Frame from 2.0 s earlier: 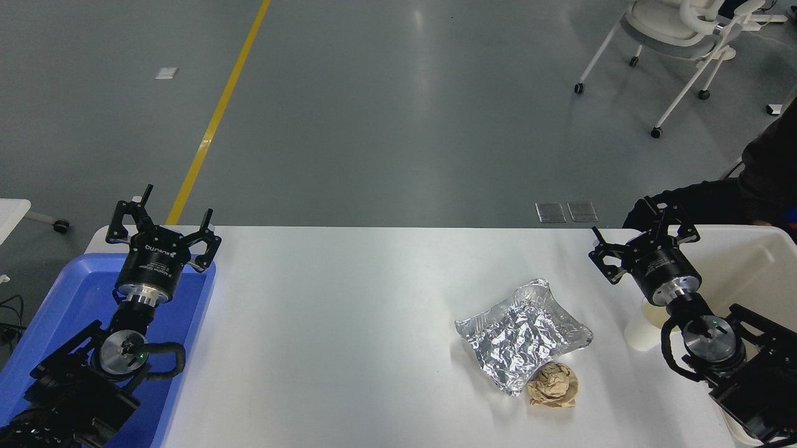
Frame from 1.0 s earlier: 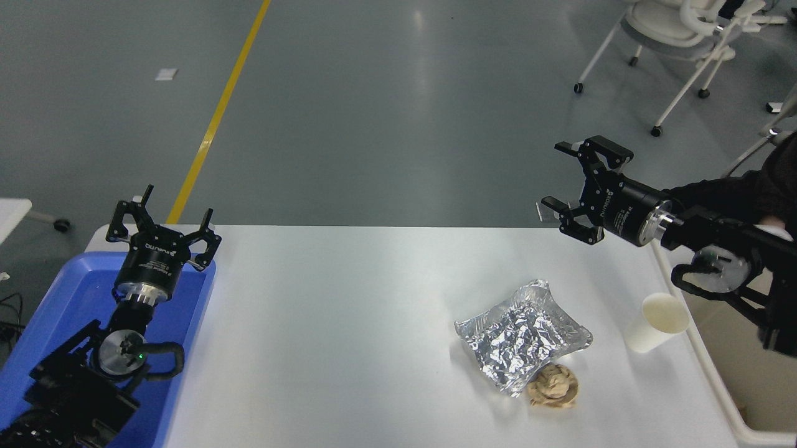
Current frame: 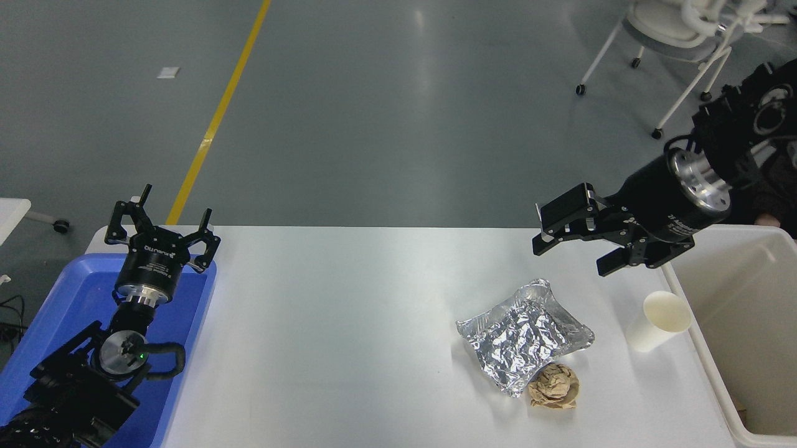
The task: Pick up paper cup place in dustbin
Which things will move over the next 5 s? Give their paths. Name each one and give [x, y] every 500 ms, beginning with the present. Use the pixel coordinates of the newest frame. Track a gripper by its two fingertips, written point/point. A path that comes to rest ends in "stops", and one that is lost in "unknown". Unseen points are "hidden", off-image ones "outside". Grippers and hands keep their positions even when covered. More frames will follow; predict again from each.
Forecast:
robot's right gripper: [541, 260]/[603, 279] [535, 259]/[607, 278] [539, 264]/[611, 284] [531, 253]/[594, 271] [523, 262]/[574, 264] [562, 282]/[609, 280] [646, 289]/[698, 286] [688, 294]/[743, 289] [679, 296]/[733, 292] [663, 320]/[715, 320] [699, 321]/[699, 321]

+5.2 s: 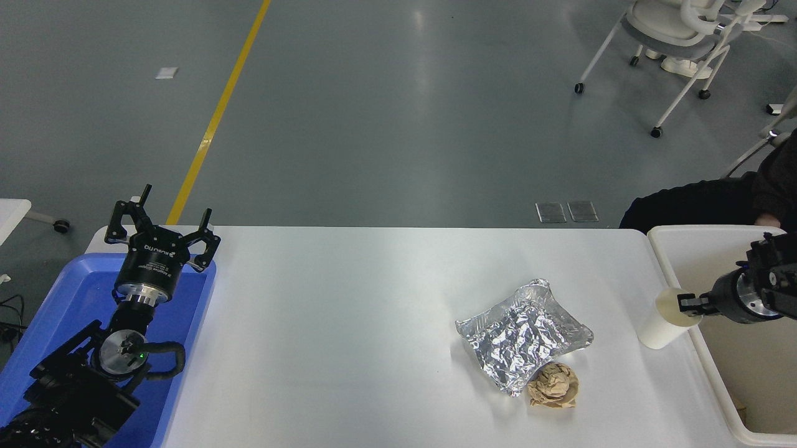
white paper cup: [670, 319] [686, 299] [704, 254] [739, 216] hidden [762, 137] [759, 248] [761, 309] [767, 305] hidden hidden
robot's right gripper: [698, 318]/[698, 318] [711, 295]/[711, 295] [734, 241]/[734, 241] [775, 208]/[775, 208] outside outside [788, 342]/[788, 342] [790, 323]/[790, 323] [791, 318]/[795, 320] [770, 295]/outside [727, 268]/[783, 289]

